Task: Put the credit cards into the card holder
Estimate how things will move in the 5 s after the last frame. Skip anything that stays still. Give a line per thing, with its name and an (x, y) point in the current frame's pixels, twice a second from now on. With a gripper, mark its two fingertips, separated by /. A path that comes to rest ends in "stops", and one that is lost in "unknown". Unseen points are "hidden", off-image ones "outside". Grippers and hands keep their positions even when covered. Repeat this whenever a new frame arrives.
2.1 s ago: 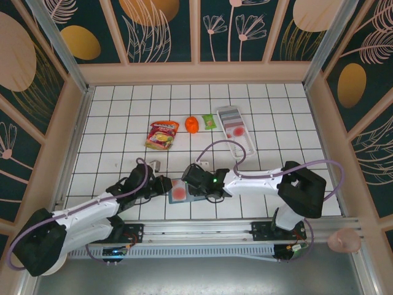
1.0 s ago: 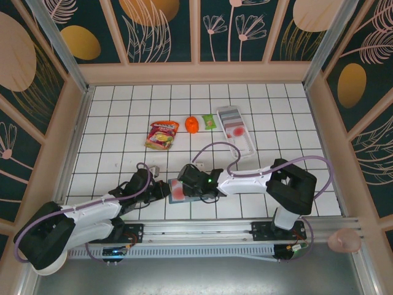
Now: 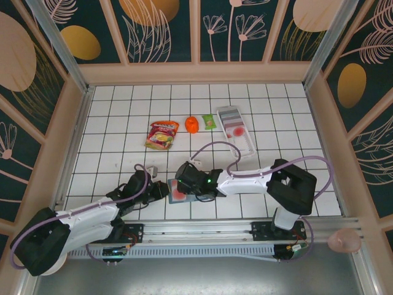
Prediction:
robot's left gripper: (168, 189)/(169, 189) (168, 190)/(169, 189) (168, 190)/(169, 189) (168, 190)/(169, 189) (168, 190)/(169, 189) (165, 187)/(166, 187) (154, 185)/(155, 184) (158, 185)/(160, 184) (165, 182)/(166, 181) (165, 182)/(166, 182) (164, 185)/(165, 184)
robot's right gripper: (181, 185)/(189, 185) (191, 187)/(200, 187) (186, 188)/(196, 188) (179, 187)/(188, 188) (173, 186)/(181, 187) (168, 186)/(175, 188) (154, 178)/(161, 180) (178, 179)/(187, 180) (189, 194)/(201, 195) (190, 193)/(203, 195) (182, 190)/(194, 192)

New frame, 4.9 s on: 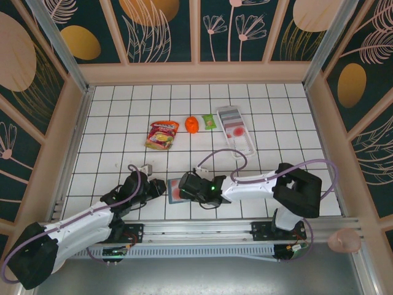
blue card holder: (189, 191) (185, 190) (182, 189) (180, 189) (178, 188) (177, 188) (177, 186) (177, 186) (183, 185) stops
red and white credit card: (178, 190) (175, 189) (173, 188) (170, 186) (169, 183) (169, 182) (171, 179) (171, 178) (174, 183) stops
robot's left gripper: (164, 185)/(165, 185) (163, 185)/(165, 184) (158, 183)/(160, 182) (156, 182)/(157, 182) (150, 183)/(152, 182) (149, 185)/(153, 183) (150, 175)/(163, 173) (158, 172)/(171, 171) (160, 176)/(172, 175) (164, 180)/(175, 178) (164, 182)/(175, 181)
robot's right gripper: (184, 192)/(197, 193) (172, 188)/(184, 190) (170, 186)/(180, 190) (164, 182)/(172, 186) (162, 174)/(169, 179) (156, 162)/(167, 167) (179, 189)/(194, 189) (189, 190)/(203, 190) (199, 180)/(213, 180) (192, 161)/(206, 154) (224, 138)/(228, 123)

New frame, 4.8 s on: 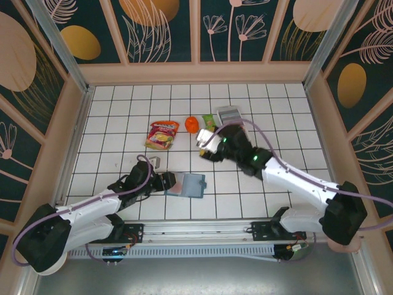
robot's right gripper: (202, 150)/(209, 134) (238, 136)/(239, 121) (237, 132)/(234, 118) (237, 130)/(234, 118) (237, 126)/(235, 119) (237, 125)/(236, 121) (237, 125)/(237, 123) (235, 130)/(235, 128) (235, 133)/(235, 131) (235, 130)/(235, 129) (224, 120)/(224, 120)

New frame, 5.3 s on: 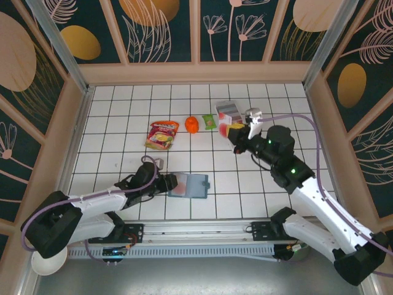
red and white credit card: (225, 127) (194, 176) (194, 178) (193, 181) (192, 184) (190, 186) (188, 186) (188, 186) (186, 186) stops
robot's right gripper: (227, 127)/(227, 127) (196, 174)/(197, 175) (193, 179)/(194, 179) (195, 179)/(195, 180) (195, 182)/(195, 183) (194, 185)/(195, 185) (191, 186)/(195, 187) (192, 185)/(199, 186) (188, 185)/(192, 186) stops

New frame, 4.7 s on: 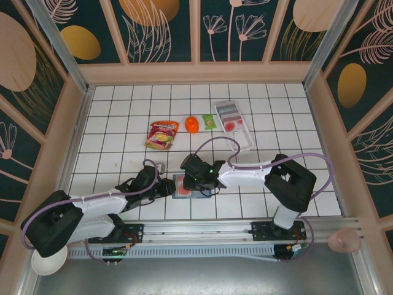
red and white credit card: (184, 186) (183, 186) (182, 186) (182, 186) (182, 186) (182, 186) (182, 186) (180, 186) (176, 185) stops
robot's left gripper: (173, 187)/(175, 186) (173, 187)/(175, 186) (173, 187)/(175, 186) (173, 187)/(175, 186) (173, 187)/(175, 186) (173, 187)/(175, 186) (173, 187)/(175, 186) (171, 187)/(173, 187) (167, 186)/(170, 185) (163, 185)/(165, 184) (150, 180)/(153, 179)
robot's right gripper: (187, 185)/(192, 185) (187, 185)/(190, 185) (189, 183)/(195, 183) (193, 184)/(201, 184) (195, 187)/(205, 186) (195, 188)/(205, 187) (186, 185)/(195, 186) (181, 185)/(190, 187) (175, 181)/(184, 182) (166, 179)/(174, 180) (160, 183)/(167, 185)

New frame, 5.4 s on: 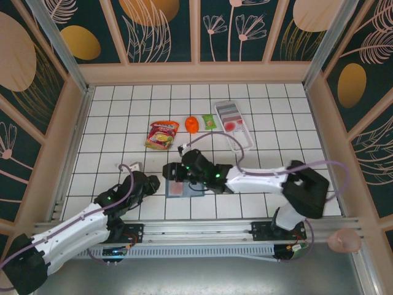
robot's left gripper: (150, 182)/(156, 180) (163, 182)/(172, 180) (164, 181)/(174, 179) (165, 183)/(174, 181) (164, 184)/(174, 182) stops
robot's right gripper: (164, 171)/(172, 171) (207, 132)/(214, 120) (245, 132)/(245, 120) (239, 123)/(238, 112) (233, 125)/(231, 114) (231, 125)/(229, 115) (230, 123)/(229, 116) (231, 120)/(230, 116) (232, 124)/(232, 123) stops

